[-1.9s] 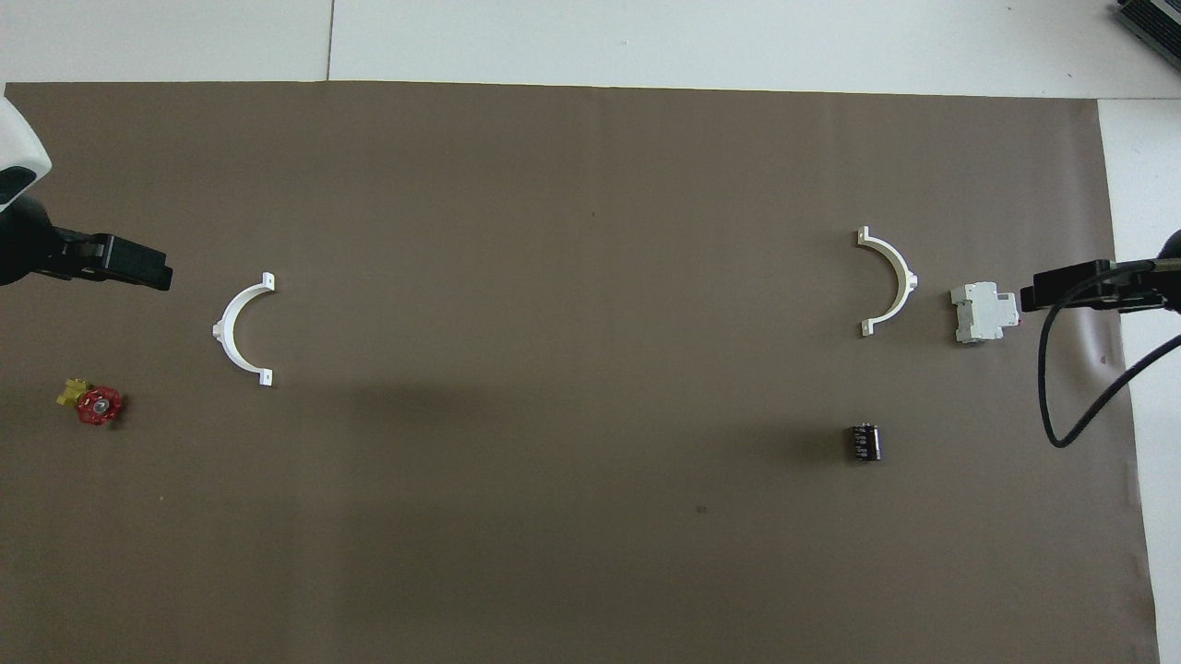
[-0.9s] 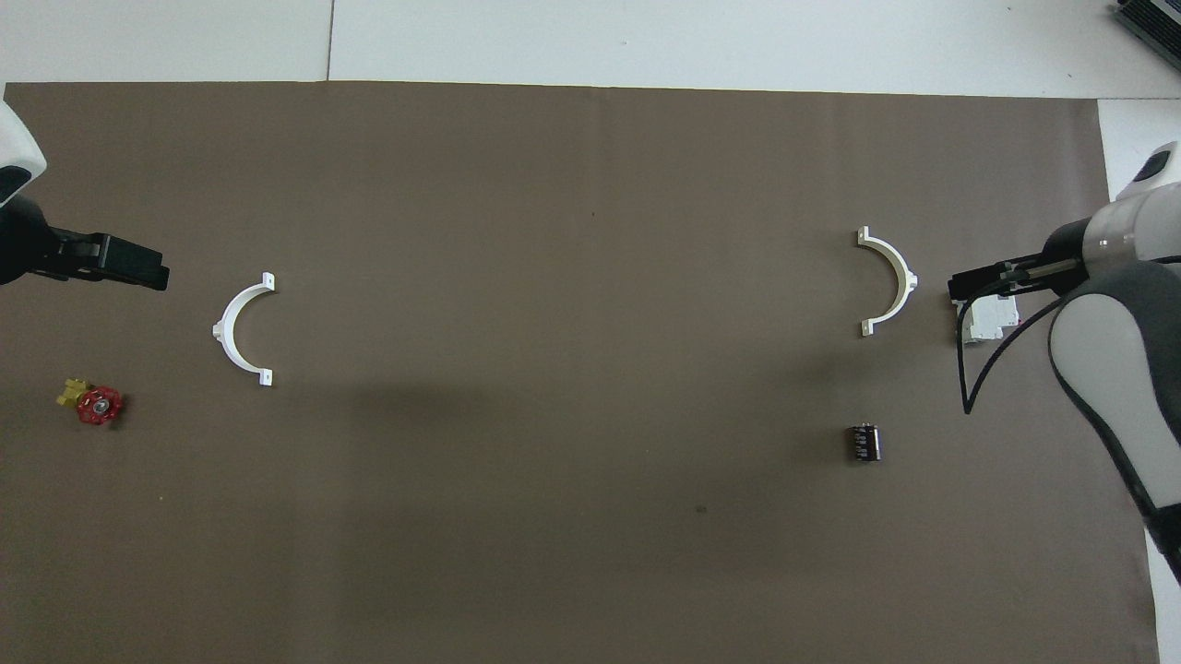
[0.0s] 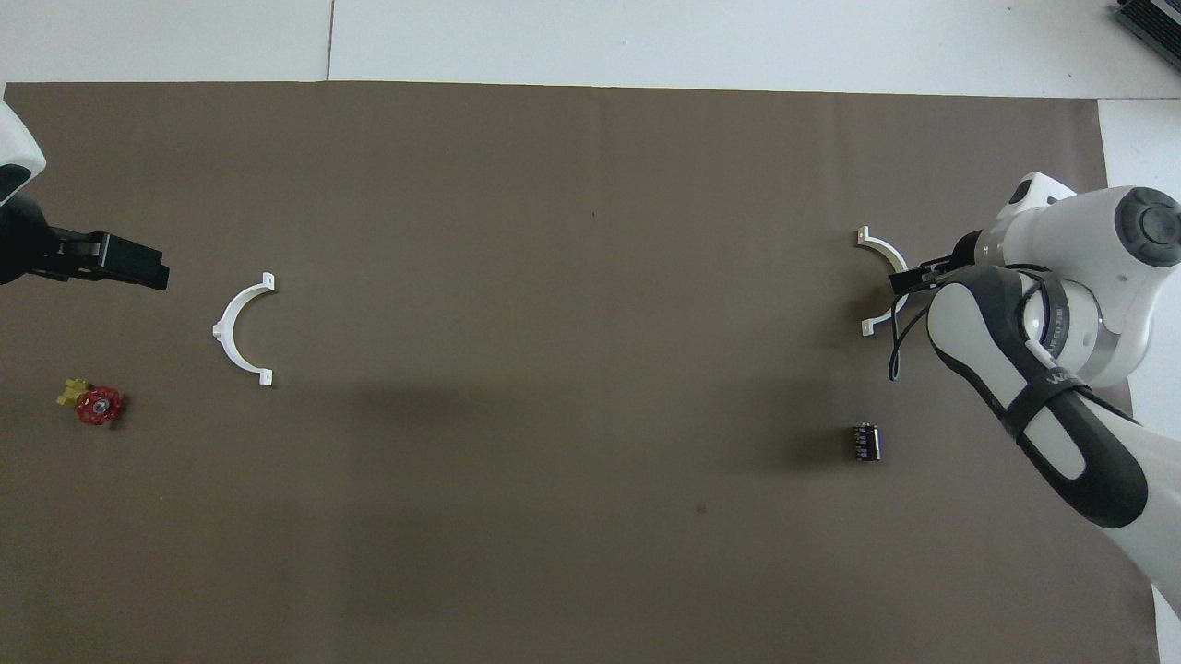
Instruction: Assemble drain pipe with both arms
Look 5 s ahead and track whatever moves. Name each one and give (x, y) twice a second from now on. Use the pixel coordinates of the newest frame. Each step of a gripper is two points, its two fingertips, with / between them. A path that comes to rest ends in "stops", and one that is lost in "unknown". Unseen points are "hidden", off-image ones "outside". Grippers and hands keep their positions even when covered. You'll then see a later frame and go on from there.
white half-ring pipe clamp: (889, 280) (889, 280) (889, 287) (882, 266) (751, 268) (633, 301) (568, 308) (557, 317) (554, 325) stops
robot's right gripper: (957, 263)/(898, 280) (938, 274)/(888, 289) (923, 281)/(899, 288) (908, 268)/(895, 268) (779, 273)/(765, 269) (659, 320)/(644, 316) (594, 322)/(580, 318) (582, 328)/(569, 325) (577, 335)/(564, 333) (581, 343)/(542, 337) (630, 304)/(560, 288)

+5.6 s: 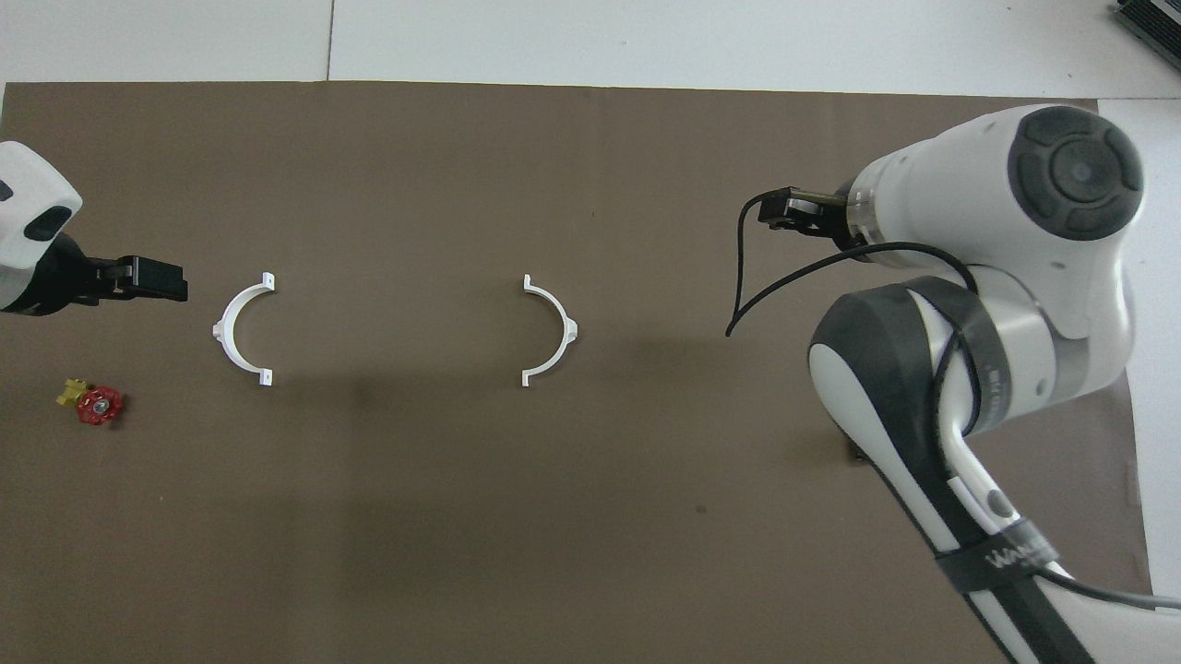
white half-ring pipe clamp: (242, 330) (242, 330) (242, 330) (242, 330) (244, 325) (271, 318) (334, 321) (391, 323) (432, 324) (477, 332) (485, 330)
robot's left gripper: (174, 286)/(89, 292) (200, 313)/(127, 324) (243, 315)/(179, 332) (242, 312)/(186, 330) (224, 318)/(211, 322) (241, 314)/(227, 318) (325, 318)/(311, 320) (379, 315)/(364, 317) (426, 318)/(412, 320) (465, 323)/(451, 324) (470, 322)/(456, 322)
robot's right gripper: (864, 239)/(784, 219) (1049, 272)/(957, 258) (1118, 313)/(1018, 306) (1162, 317)/(1063, 309) (1157, 316)/(1057, 309) (1158, 313)/(1054, 310) (1125, 313)/(1020, 313) stops

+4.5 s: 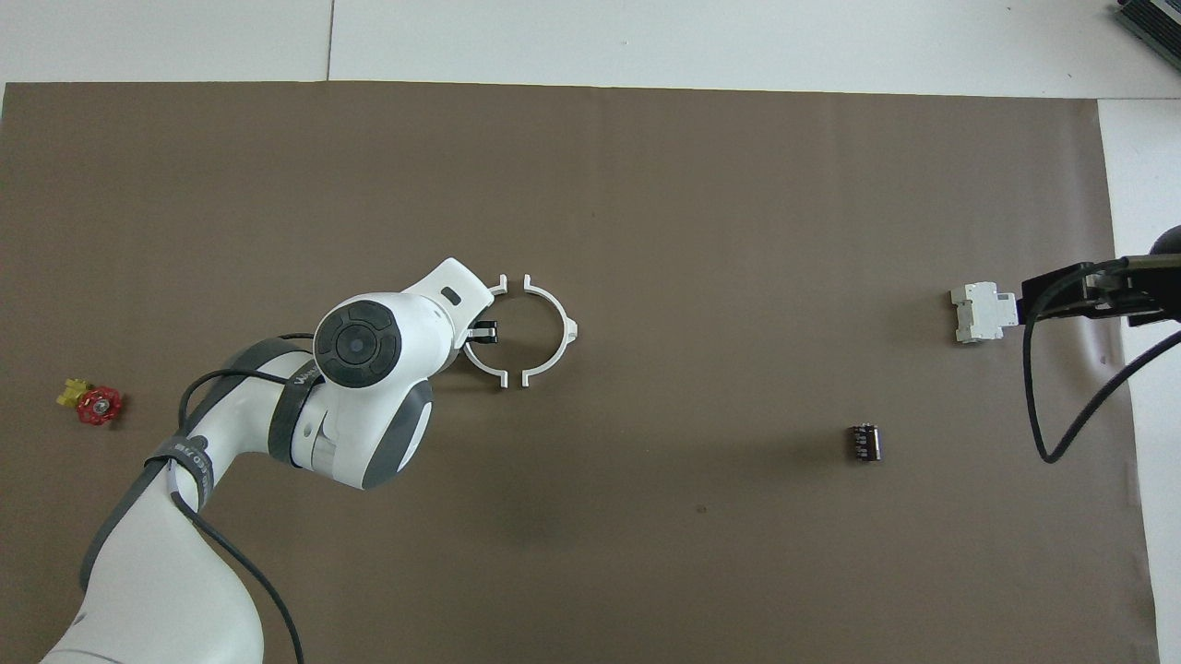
robot's left gripper: (466, 324)/(452, 324) (470, 321)/(457, 322) (473, 321)/(459, 321) (487, 327)/(473, 327) (487, 327)/(473, 327) (483, 323)/(469, 323) (484, 322)/(470, 322) (484, 322)/(470, 322) (488, 322)/(466, 322) (506, 322)/(443, 324) (504, 307)/(439, 310)

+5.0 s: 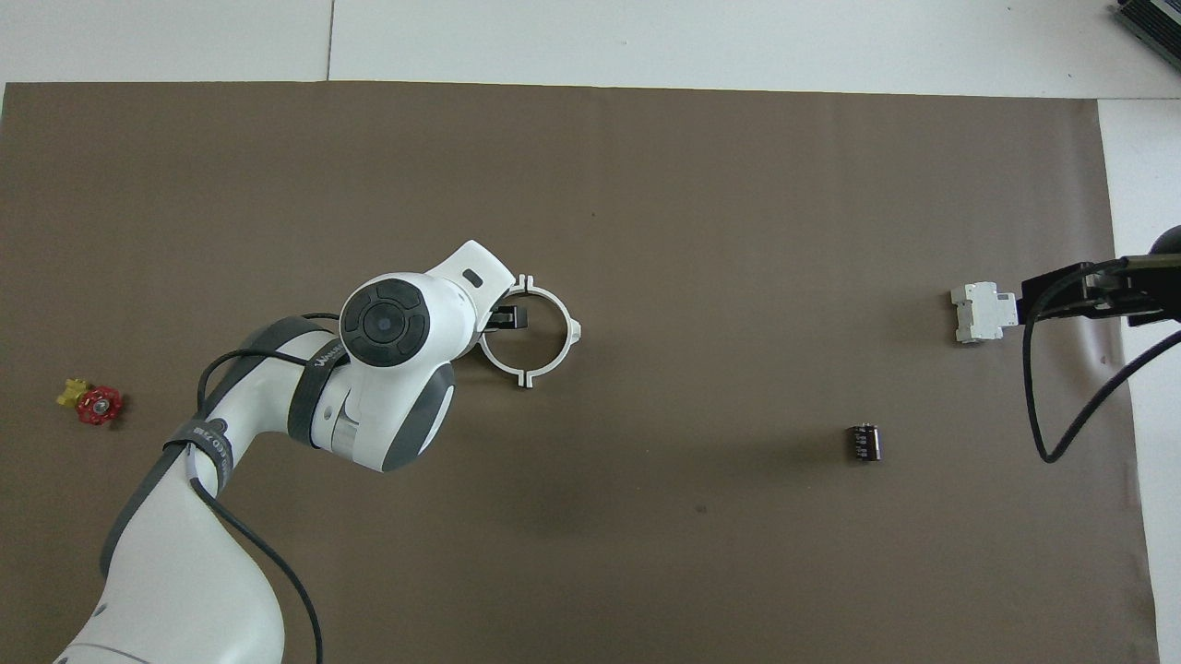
robot's left gripper: (505, 310)/(440, 313) (466, 294)/(399, 302) (350, 263)/(276, 280) (195, 269)/(112, 286) (98, 308)/(1, 319) (83, 314)/outside (114, 317)/(7, 324) (106, 307)/outside (108, 279)/(3, 290) (155, 288)/(57, 296) (154, 269)/(58, 277)
robot's right gripper: (1133, 313)/(1027, 311) (1133, 313)/(1027, 311) (1133, 313)/(1027, 311) (1134, 312)/(1029, 310) (1156, 308)/(1051, 305) stops

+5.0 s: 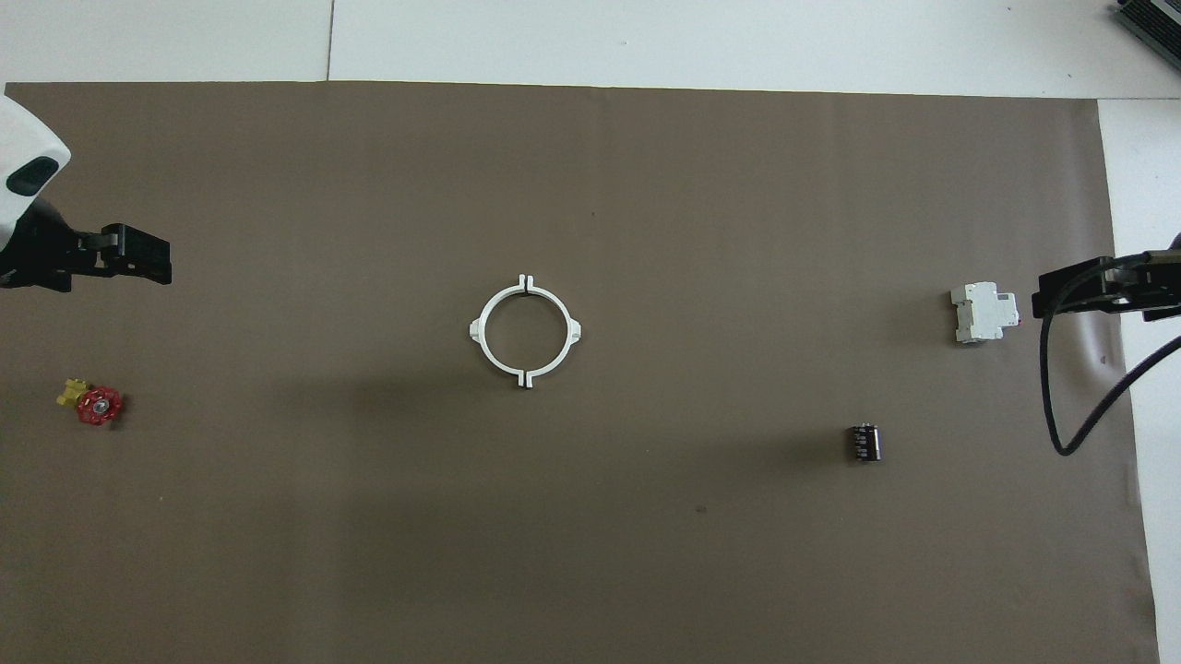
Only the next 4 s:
robot's left gripper: (154, 269)/(57, 277) (126, 270)/(21, 279) (128, 272)/(23, 281) (146, 273)/(44, 278) (159, 271)/(59, 276) stops

